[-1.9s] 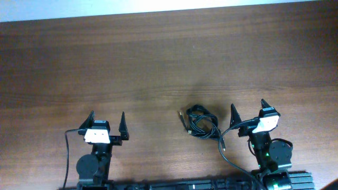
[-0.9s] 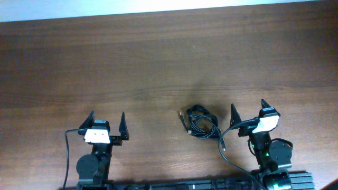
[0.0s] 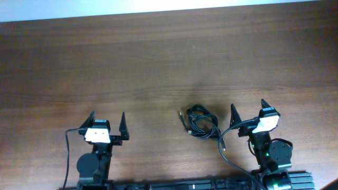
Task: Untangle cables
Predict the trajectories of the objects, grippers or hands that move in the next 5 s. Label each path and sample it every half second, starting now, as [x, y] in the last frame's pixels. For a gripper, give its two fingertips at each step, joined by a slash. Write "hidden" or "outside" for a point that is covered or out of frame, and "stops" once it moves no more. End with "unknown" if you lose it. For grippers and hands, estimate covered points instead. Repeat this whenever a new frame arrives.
robot's left gripper: [95, 112]/[123, 113] [100, 110]/[127, 112] [104, 98]/[130, 100] [115, 82]/[141, 90] [125, 80]/[150, 90] [129, 66]/[154, 76] [129, 61]/[154, 71] [130, 63]/[155, 73] [130, 66]/[155, 76] [131, 68]/[155, 78] [131, 70]/[156, 79]
robot's right gripper: [233, 105]/[260, 100] [233, 105]/[260, 100] [233, 105]/[260, 100] [233, 105]/[260, 100] [233, 105]/[260, 100] [233, 105]/[260, 100] [233, 105]/[260, 100] [233, 105]/[260, 100] [231, 105]/[257, 101] [230, 97]/[258, 91] [209, 112]/[228, 105]

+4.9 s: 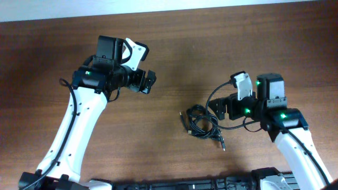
tangled black cable bundle: [202, 124] [202, 124] [202, 124] [200, 125] [197, 114] [193, 85] [190, 73] [185, 75] [180, 69] [181, 69] [192, 82]
robot's left gripper: [131, 70]/[156, 79] [131, 69]/[156, 79] [131, 69]/[156, 79] [131, 69]/[156, 79] [131, 72]/[155, 82] [151, 62]/[171, 75] [174, 52]/[186, 69] [188, 64]/[192, 69] [185, 62]/[186, 63] [185, 59]/[185, 60] [195, 69]/[196, 70]
robot's right gripper: [209, 105]/[229, 98] [212, 122]/[227, 113] [208, 124]/[214, 120] [206, 125]/[213, 122] [207, 115]/[207, 115] [206, 81]/[206, 80] [207, 72]/[207, 72] [199, 84]/[199, 83] [204, 91]/[216, 71] [218, 92]/[243, 70] [216, 91]/[241, 74]

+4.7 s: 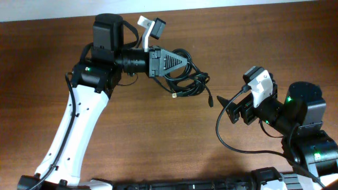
tangled black cable bundle: [186, 75] [196, 87] [202, 84] [202, 92] [197, 73] [203, 88] [202, 92] [197, 93] [191, 95] [198, 88] [201, 84]
robot's left gripper: [186, 61]/[187, 62] [202, 75]/[203, 75] [206, 78]/[207, 79] [207, 83]/[208, 83] [202, 69]/[203, 70] [207, 87]/[207, 88] [206, 88]/[206, 89] [188, 81]/[189, 82] [195, 90]/[195, 91] [203, 82]/[203, 83] [204, 84]/[205, 85]
robot's right gripper: [218, 97]/[243, 76] [216, 90]/[241, 74] [219, 74]/[246, 56] [222, 66]/[252, 48] [217, 88]/[242, 73] [216, 95]/[234, 69] [215, 97]/[215, 97] [217, 81]/[218, 80] [214, 87]/[223, 72] [215, 91]/[227, 72] [215, 81]/[233, 59]

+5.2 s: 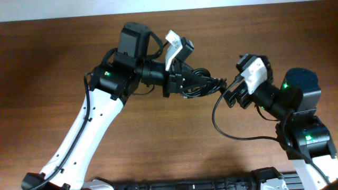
tangled black cable bundle: [202, 84] [204, 84] [207, 84] [209, 83] [208, 85] [208, 85] [214, 88] [217, 85] [218, 85] stops
robot's left gripper: [205, 81]/[206, 82] [208, 71]/[208, 72] [210, 80]/[209, 81] [212, 81]/[211, 82] [211, 79]/[211, 80] [212, 79]/[212, 80] [219, 87]/[219, 88] [220, 87]/[220, 88] [211, 81]/[212, 82] [205, 84]/[205, 85] [191, 88]/[192, 88]
robot's right gripper: [216, 81]/[241, 58] [232, 78]/[263, 66] [233, 83]/[265, 65] [237, 79]/[271, 62] [227, 95]/[255, 73] [222, 99]/[248, 75] [220, 80]/[247, 57] [246, 63]/[282, 53] [265, 62]/[307, 57] [272, 59]/[315, 56] [272, 59]/[315, 56]

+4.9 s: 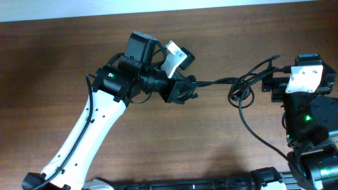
tangled black cable bundle: [220, 85] [219, 89] [214, 93] [207, 89] [200, 85] [193, 81] [208, 81] [216, 85] [201, 80] [197, 81] [193, 82]
robot's left gripper: [193, 87]/[194, 88] [198, 85]/[198, 85] [208, 87]/[208, 88] [207, 88]/[207, 89] [193, 79]/[193, 80] [192, 73]/[193, 74] [209, 72]/[210, 73] [210, 74]/[211, 75] [175, 64]/[176, 64] [166, 62]/[167, 62] [155, 62]/[156, 62]
robot's right gripper: [272, 59]/[315, 56] [265, 65]/[307, 60] [245, 77]/[281, 65] [261, 80]/[299, 74] [264, 83]/[302, 77] [228, 94]/[257, 80] [214, 91]/[236, 84] [235, 88]/[264, 89] [238, 85]/[268, 86] [235, 84]/[264, 86] [227, 84]/[255, 85]

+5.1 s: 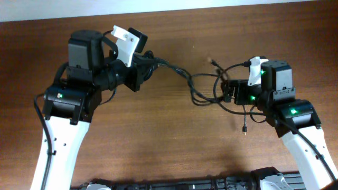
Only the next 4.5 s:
tangled black cable bundle: [192, 82] [171, 83] [181, 81] [186, 81] [188, 83] [194, 85] [186, 77] [189, 87] [183, 82] [177, 77]
robot's left gripper: [153, 61]/[154, 61] [159, 64]/[160, 65] [176, 63]/[176, 64] [185, 63]/[185, 64] [185, 61]/[186, 62] [195, 69]/[195, 70] [184, 42]/[185, 42] [181, 54]/[181, 55] [185, 34]/[185, 35] [167, 50]/[168, 51]
robot's right gripper: [222, 85]/[249, 85] [213, 84]/[236, 80] [204, 94]/[224, 83] [203, 95]/[213, 88] [201, 93]/[207, 87] [204, 89]/[205, 89] [200, 92]/[200, 92] [199, 90]/[200, 89] [200, 96]/[201, 95] [201, 89]/[203, 86]

